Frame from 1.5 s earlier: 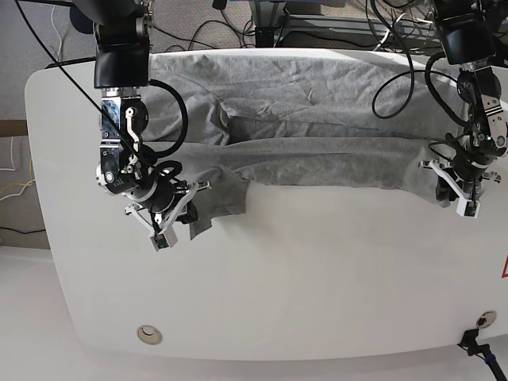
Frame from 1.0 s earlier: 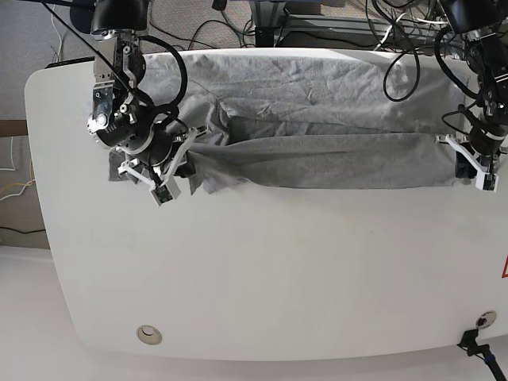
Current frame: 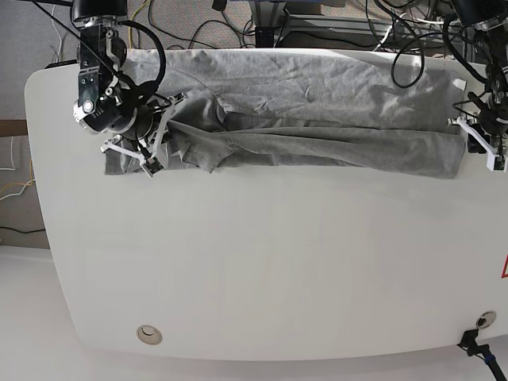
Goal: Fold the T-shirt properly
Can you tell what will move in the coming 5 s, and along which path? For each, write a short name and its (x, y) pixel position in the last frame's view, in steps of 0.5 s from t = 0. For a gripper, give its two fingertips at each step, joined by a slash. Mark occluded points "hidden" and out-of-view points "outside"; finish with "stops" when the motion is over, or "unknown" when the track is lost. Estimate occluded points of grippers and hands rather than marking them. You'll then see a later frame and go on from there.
grey T-shirt with black lettering: (283, 110) (283, 110) (283, 110) (284, 111) (284, 111) (283, 109) (285, 107) (287, 103) (287, 100) stops
robot's left gripper: (480, 159)/(473, 159) (474, 186)/(446, 185) (458, 186)/(431, 185) (448, 186)/(443, 186) (454, 195)/(449, 194) (468, 146)/(462, 144) (463, 128)/(458, 127) (469, 128)/(464, 127) (489, 149)/(448, 137) (472, 179)/(428, 164) (421, 147)/(415, 145)
robot's right gripper: (170, 140)/(169, 141) (171, 142)/(170, 143) (176, 142)/(176, 142) (176, 142)/(175, 143) (176, 142)/(175, 143) (176, 142)/(175, 143) (178, 116)/(178, 116) (160, 90)/(156, 93) (168, 96)/(138, 114) (156, 162)/(123, 174) (174, 131)/(174, 131)

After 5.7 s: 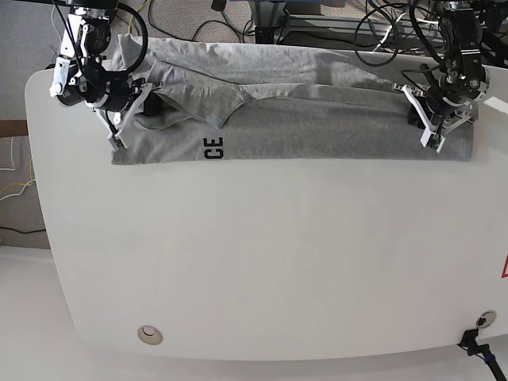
grey T-shirt with black lettering: (290, 102) (292, 140) (288, 150) (287, 149) (285, 149) (275, 150) (255, 152) (239, 155) stops
robot's left gripper: (419, 129)/(413, 127) (404, 172)/(398, 170) (469, 175)/(435, 169) (468, 158)/(435, 155) (436, 164)/(420, 161) (416, 174)/(411, 172) (306, 166)/(301, 164) (300, 175)/(290, 171) (310, 205)/(283, 185) (317, 181)/(289, 157) (270, 169)/(242, 145)
robot's right gripper: (159, 113)/(159, 113) (159, 158)/(159, 158) (158, 159)/(158, 159) (159, 160)/(159, 160) (159, 160)/(159, 160) (159, 160)/(159, 160) (161, 160)/(161, 160) (161, 160)/(161, 160) (161, 161)/(161, 161) (164, 161)/(164, 161) (165, 161)/(165, 161)

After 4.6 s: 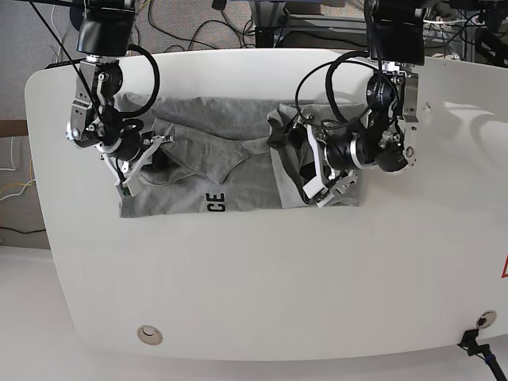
grey T-shirt with black lettering: (240, 155) (240, 155) (241, 155) (241, 155) (241, 155) (243, 154) (244, 153) (246, 152) stops
robot's left gripper: (300, 176)/(272, 150) (259, 176)/(231, 152) (279, 195)/(253, 169) (341, 175)/(315, 150) (351, 168)/(324, 146) (349, 163)/(343, 160) (352, 163)/(346, 159) (355, 162)/(349, 159) stops
robot's right gripper: (165, 161)/(165, 161) (165, 161)/(165, 161) (166, 161)/(166, 161) (167, 161)/(167, 161) (167, 162)/(167, 162) (166, 164)/(166, 164) (151, 189)/(128, 192) (134, 175)/(104, 171) (145, 173)/(121, 166) (179, 173)/(154, 168) (178, 163)/(167, 162)

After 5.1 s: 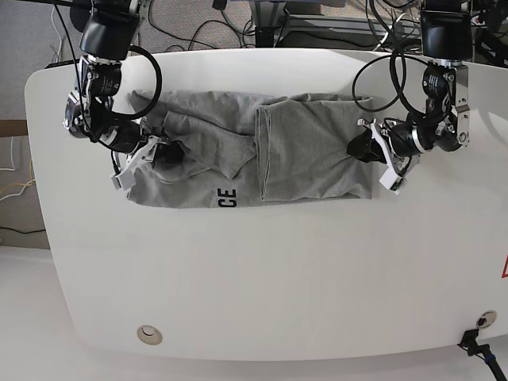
grey T-shirt with black lettering: (249, 149) (244, 155) (276, 154) (296, 152) (313, 151) (314, 152) (314, 152) (316, 150) (317, 148) (318, 149) (324, 149)
robot's left gripper: (356, 160)/(351, 157) (354, 159)/(348, 156) (349, 159)/(344, 155) (349, 159)/(344, 155) (350, 161)/(345, 157) (428, 213)/(421, 208) (422, 209)/(415, 204) (413, 206)/(406, 201) stops
robot's right gripper: (179, 161)/(174, 160) (169, 183)/(166, 183) (253, 171)/(250, 172) (324, 170)/(322, 171) (340, 173)/(327, 179) (380, 191)/(363, 201) (269, 195)/(252, 206) (332, 142)/(317, 160) (329, 184)/(313, 201) (305, 183)/(289, 197) (349, 190)/(334, 204)

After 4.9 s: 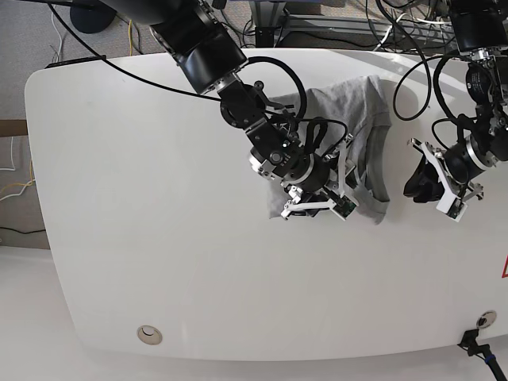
grey T-shirt with black lettering: (324, 149) (322, 149) (317, 152) (317, 163) (326, 174) (327, 174) (313, 178) (309, 179) stops
robot's left gripper: (414, 202)/(406, 198) (373, 175)/(367, 168) (352, 143)/(345, 137) (339, 179)/(334, 173) (361, 199)/(355, 192) (369, 154)/(363, 148) (367, 169)/(361, 163) (376, 185)/(369, 180) (391, 145)/(383, 141) (386, 60)/(378, 57) outside
robot's right gripper: (350, 190)/(334, 205) (303, 226)/(290, 233) (290, 215)/(290, 215) (261, 168)/(261, 168) (267, 193)/(267, 193) (295, 206)/(295, 206) (264, 188)/(264, 188) (246, 200)/(246, 200) (206, 144)/(206, 144) (190, 53)/(190, 53) (181, 1)/(181, 1)

